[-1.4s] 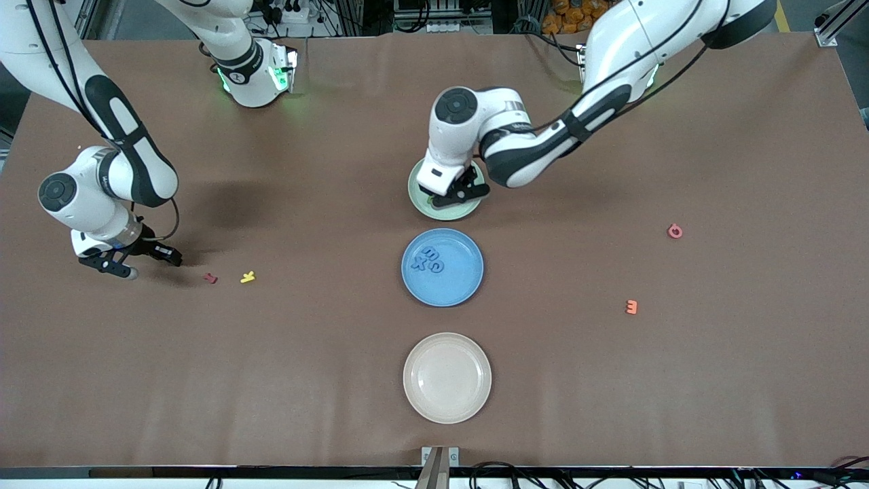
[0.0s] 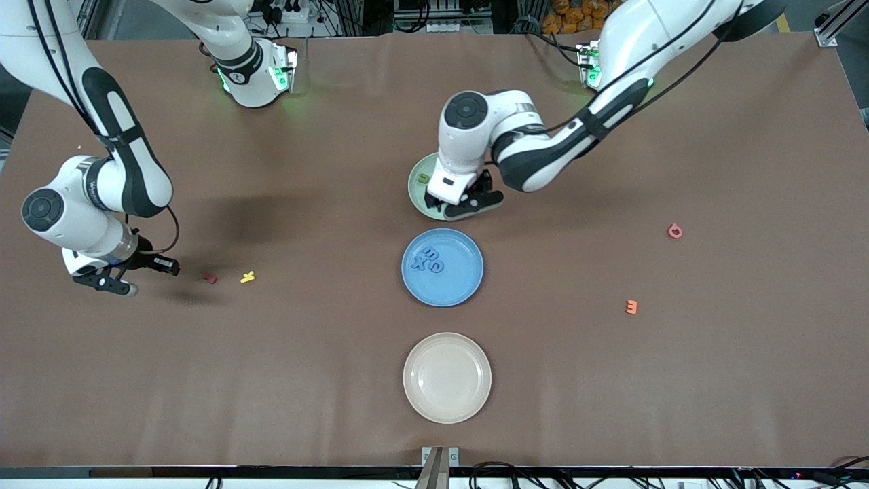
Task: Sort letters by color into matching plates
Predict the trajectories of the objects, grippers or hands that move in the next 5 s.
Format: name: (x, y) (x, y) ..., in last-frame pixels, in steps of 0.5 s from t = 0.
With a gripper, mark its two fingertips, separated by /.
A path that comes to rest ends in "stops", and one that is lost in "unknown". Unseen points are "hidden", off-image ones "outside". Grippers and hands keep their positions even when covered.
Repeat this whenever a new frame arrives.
robot's left gripper: (440, 209)/(474, 198) (487, 240)/(525, 229) (556, 263)/(598, 254) (591, 267)/(636, 263) (670, 258)/(718, 255) (729, 221)/(784, 214) (746, 185)/(807, 178) (742, 178)/(798, 173) (741, 186)/(795, 179) (741, 191)/(796, 184) (751, 193)/(808, 185)
robot's right gripper: (163, 269)/(176, 272) (226, 287)/(238, 292) (320, 279)/(333, 283) (395, 273)/(408, 277) (416, 269)/(434, 274) (393, 273)/(428, 278) (272, 305)/(311, 306) (142, 315)/(183, 317) (56, 268)/(105, 273) outside/(56, 186) (11, 183)/(69, 186)

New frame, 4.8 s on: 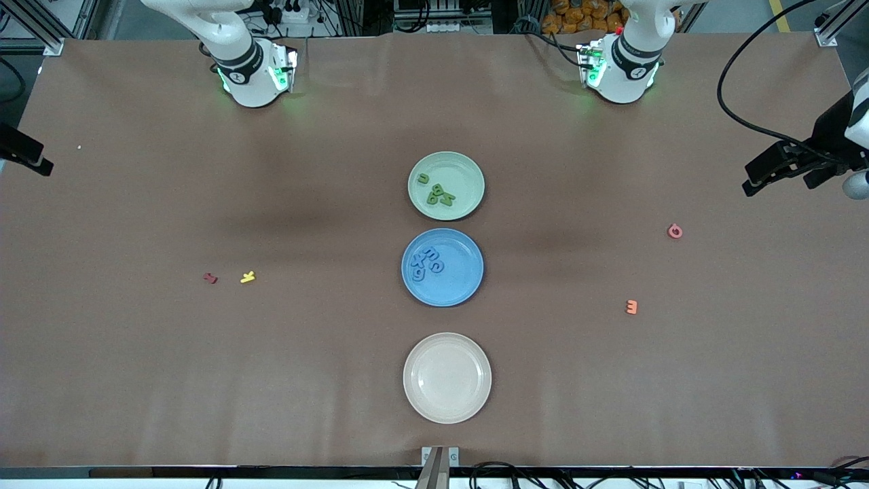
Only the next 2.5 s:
robot's left gripper: (747, 193)/(803, 185) (743, 193)/(801, 185) (743, 192)/(800, 185) (730, 193)/(787, 187) stops
robot's right gripper: outside/(50, 172) (16, 184)/(74, 187) (25, 184)/(82, 187) (22, 183)/(79, 188) stops

